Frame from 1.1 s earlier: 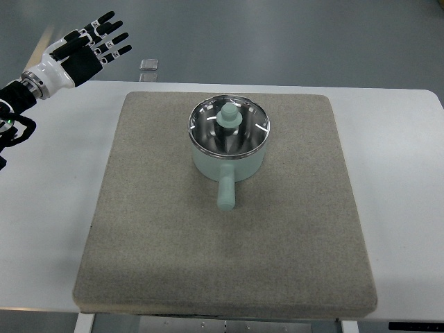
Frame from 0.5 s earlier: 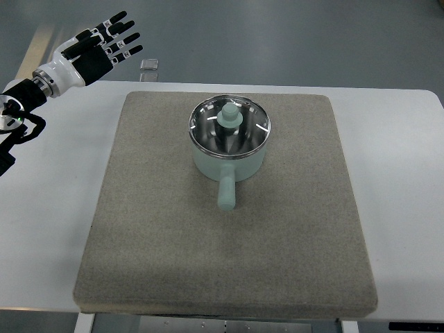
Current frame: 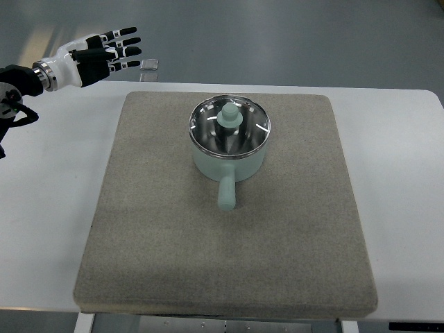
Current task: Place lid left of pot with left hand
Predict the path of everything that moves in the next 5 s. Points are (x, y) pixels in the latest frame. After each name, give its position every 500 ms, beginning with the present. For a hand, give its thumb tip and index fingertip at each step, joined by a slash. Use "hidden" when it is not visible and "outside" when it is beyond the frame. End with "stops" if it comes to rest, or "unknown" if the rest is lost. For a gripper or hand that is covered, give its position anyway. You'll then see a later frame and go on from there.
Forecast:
glass lid with mint green knob: (229, 126) (229, 126) (229, 126) (229, 126) (229, 126) (229, 126) (229, 126) (229, 126) (230, 123) (225, 112) (194, 80)
black and white robot hand: (141, 51)/(136, 29) (156, 72)/(167, 32) (172, 95)/(200, 48) (185, 112)/(229, 72) (201, 117)/(252, 84) (217, 122)/(262, 96) (218, 123)/(252, 107) (221, 121)/(244, 112) (224, 115)/(240, 110) (218, 104)/(235, 98) (185, 73)/(202, 65)

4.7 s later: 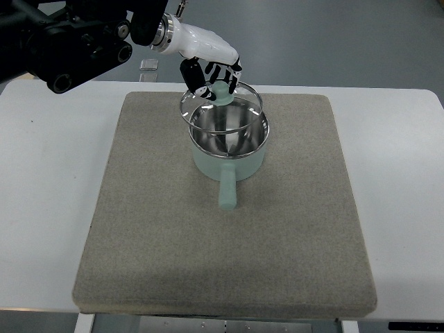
glass lid with mint green knob: (221, 108) (176, 64) (145, 107) (141, 129) (146, 137) stops
black and white robot hand: (214, 99)/(231, 93) (167, 57)/(183, 49) (138, 102)/(151, 93) (134, 126)/(146, 117) (131, 135)/(159, 110) (139, 129)/(166, 78) (137, 102)/(146, 50) (127, 76)/(121, 32) (104, 66)/(104, 39) (91, 58)/(92, 37) (83, 48)/(85, 29)

